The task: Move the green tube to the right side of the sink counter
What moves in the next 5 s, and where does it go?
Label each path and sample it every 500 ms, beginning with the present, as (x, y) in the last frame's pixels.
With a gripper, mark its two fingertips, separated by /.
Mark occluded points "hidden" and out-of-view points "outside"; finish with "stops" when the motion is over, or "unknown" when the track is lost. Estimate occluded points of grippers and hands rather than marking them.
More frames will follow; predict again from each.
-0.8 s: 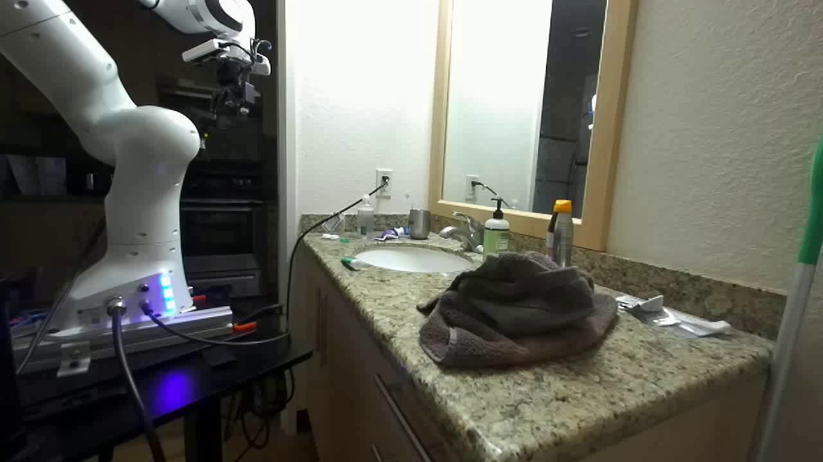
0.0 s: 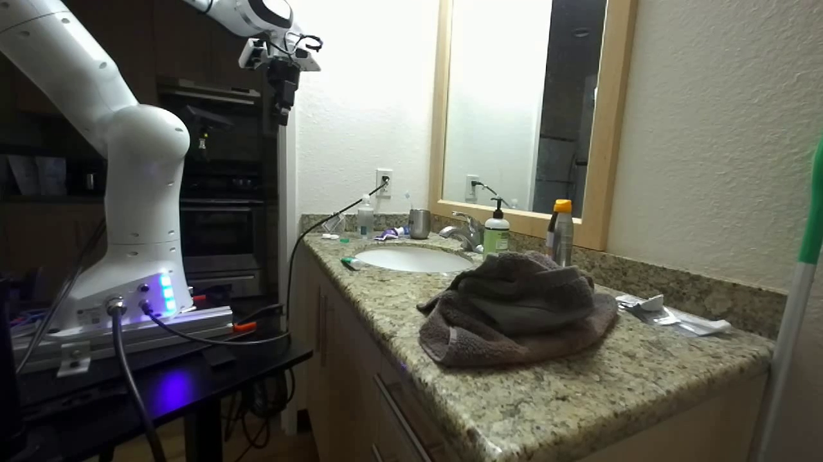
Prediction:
gripper: (283, 125)/(274, 132) (306, 128)/(306, 134) (342, 153)/(348, 159) (357, 196)/(373, 201) (346, 211)/(371, 218) (315, 237)/(345, 246) (329, 241)/(359, 245) (327, 244)/(356, 247) (341, 253)/(373, 253) stops

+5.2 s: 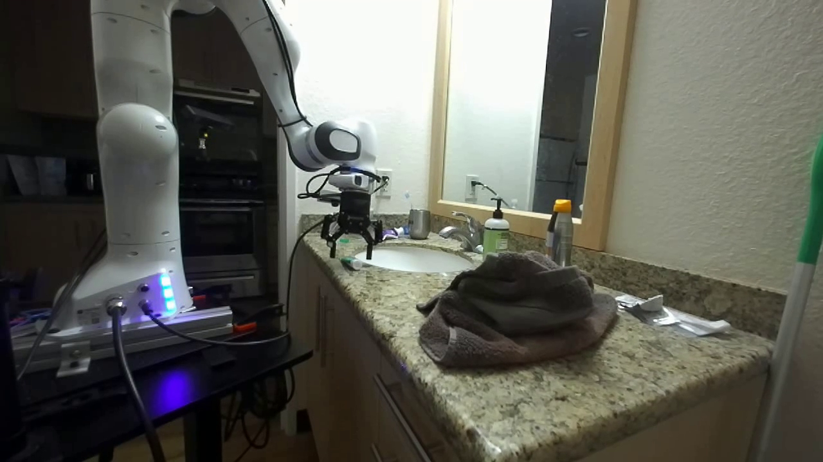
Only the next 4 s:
small green and white tube: (351, 263) (351, 263) (351, 263) (356, 245) (378, 184) (391, 178) (430, 187) (457, 221) (461, 249)
gripper: (335, 258)/(368, 259) (334, 263)/(363, 266) (346, 265)/(359, 266) (353, 251)/(361, 251) (379, 184)/(387, 183) (383, 183)/(390, 181) (443, 190)/(451, 189) (472, 223)/(481, 222) (456, 256)/(464, 257)

